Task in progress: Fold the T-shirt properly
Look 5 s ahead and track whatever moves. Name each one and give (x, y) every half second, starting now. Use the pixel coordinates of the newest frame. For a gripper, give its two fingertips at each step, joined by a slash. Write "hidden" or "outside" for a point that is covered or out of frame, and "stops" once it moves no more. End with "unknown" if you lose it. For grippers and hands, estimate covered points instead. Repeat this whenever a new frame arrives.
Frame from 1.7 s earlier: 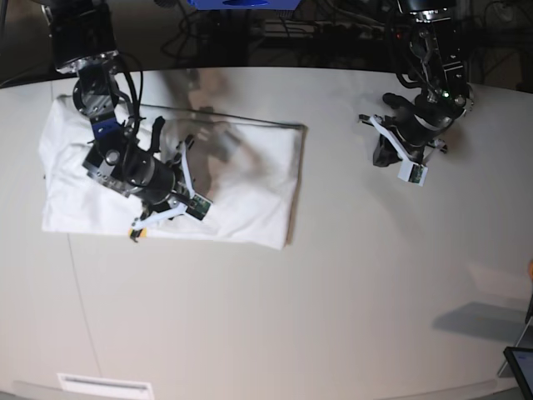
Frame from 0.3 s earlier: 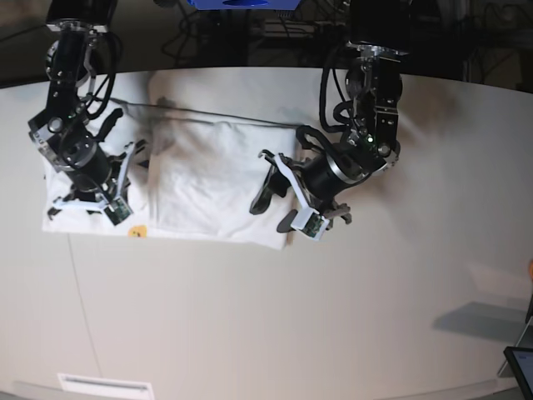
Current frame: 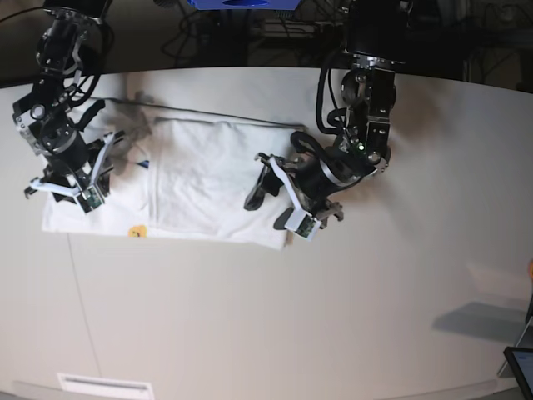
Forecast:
white T-shirt: (167, 174) (181, 175) (196, 176) (210, 176) (223, 176) (223, 176) (223, 176) (223, 176) (223, 176) (223, 177) (218, 179)
robot's left gripper: (271, 216)/(246, 198) (246, 197)/(224, 178) (293, 192)/(270, 173) (327, 180)/(302, 162) (346, 189)/(319, 171) (419, 185)/(392, 172) (424, 172)/(398, 161) (413, 182)/(387, 173) (382, 187)/(356, 175) (373, 188)/(347, 176) (359, 190)/(333, 178)
robot's right gripper: (101, 194)/(84, 203) (77, 184)/(60, 189) (60, 177)/(44, 181) (74, 183)/(43, 188) (65, 186)/(35, 183) (82, 168)/(63, 161) (111, 172)/(92, 168) (130, 173)/(111, 171) (136, 175)/(120, 173) (134, 178)/(122, 176) (128, 178)/(126, 178)

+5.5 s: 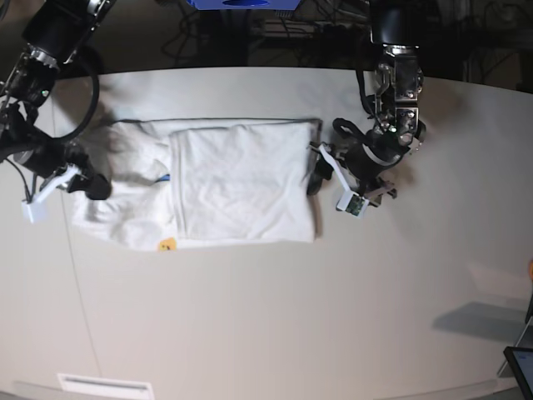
white T-shirt: (198, 183) (175, 182) (180, 177) (182, 176) (182, 173) (183, 170) (183, 169) (183, 165) (188, 167) (193, 169) (197, 171)
robot's left gripper: (331, 193)/(307, 179) (291, 200)/(267, 184) (264, 194)/(240, 177) (252, 191)/(229, 174) (247, 191)/(224, 174) (247, 190)/(223, 173) (269, 189)/(246, 171) (330, 183)/(305, 168) (349, 178)/(323, 163) (348, 176)/(322, 161) (355, 176)/(329, 162)
robot's right gripper: (104, 195)/(102, 195) (99, 192)/(97, 191) (139, 193)/(136, 193) (169, 189)/(167, 188) (194, 175)/(191, 174) (207, 178)/(192, 175) (167, 198)/(155, 196) (128, 186)/(128, 186) (154, 172)/(154, 172) (180, 182)/(180, 182) (217, 197)/(217, 197)

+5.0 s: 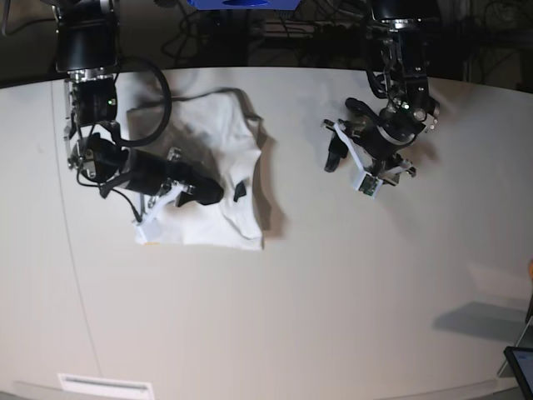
white T-shirt: (197, 171) (200, 171) (200, 171) (200, 171) (200, 171) (200, 171) (200, 171) (201, 171) (207, 174) stops
robot's left gripper: (355, 176)/(329, 162) (355, 176)/(329, 162) (324, 196)/(319, 193) (226, 149)/(223, 144) (207, 126)/(204, 121) (225, 129)/(221, 124) (301, 157)/(297, 152) (320, 153)/(315, 149) (323, 153)/(319, 149) (266, 124)/(262, 120) (253, 130)/(249, 125)
robot's right gripper: (217, 197)/(217, 197) (222, 200)/(222, 200) (186, 169)/(186, 169) (140, 160)/(139, 159) (103, 151)/(103, 151) (105, 152)/(105, 151) (124, 144)/(124, 144) (149, 137)/(149, 137) (164, 122)/(164, 122) (122, 153)/(121, 153) (100, 141)/(100, 141)

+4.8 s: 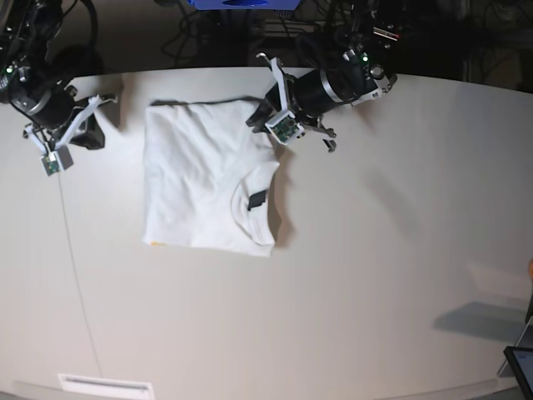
white T-shirt: (210, 175) (210, 175) (210, 175) (211, 183) (213, 206) (210, 228) (201, 238) (189, 238) (177, 238) stops
robot's left gripper: (254, 120)/(251, 115) (253, 123)/(250, 118) (249, 100)/(246, 96) (248, 123)/(245, 119) (279, 174)/(275, 171) (287, 227)/(284, 224) (240, 245)/(237, 242) (241, 279)/(238, 276) (268, 263)/(264, 260) (236, 206)/(232, 202) (205, 221)/(201, 217)
robot's right gripper: (100, 146)/(100, 146) (91, 138)/(91, 138) (94, 138)/(93, 138) (95, 133)/(95, 133) (96, 126)/(96, 126) (98, 119)/(98, 119) (108, 121)/(108, 122) (112, 122)/(111, 122) (120, 162)/(120, 162) (128, 214)/(127, 214) (128, 217)/(127, 217)

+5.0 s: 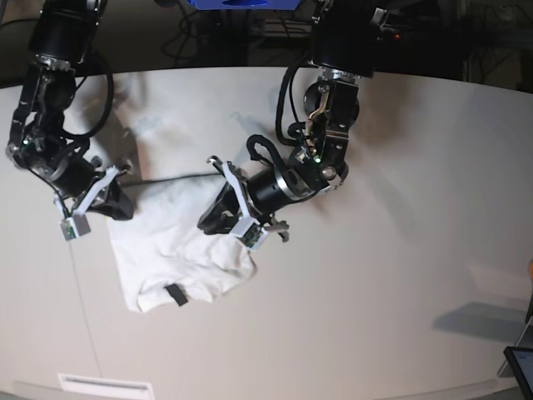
white T-shirt: (177, 238) (181, 229) (191, 222) (202, 215) (210, 210) (213, 204) (215, 196) stops
robot's left gripper: (205, 221)/(201, 217) (196, 192)/(193, 189) (227, 191)/(224, 188) (256, 200)/(252, 197) (225, 220)/(221, 216) (234, 182)/(231, 178) (242, 176)/(238, 172) (280, 174)/(276, 169) (293, 107)/(289, 103) (297, 45)/(292, 42) (313, 3)/(310, 1)
robot's right gripper: (128, 217)/(127, 217) (130, 193)/(130, 193) (141, 163)/(141, 163) (136, 181)/(135, 181) (132, 225)/(132, 225) (133, 216)/(133, 216) (133, 207)/(133, 207) (123, 188)/(123, 188) (100, 109)/(100, 109) (99, 30)/(99, 30) outside

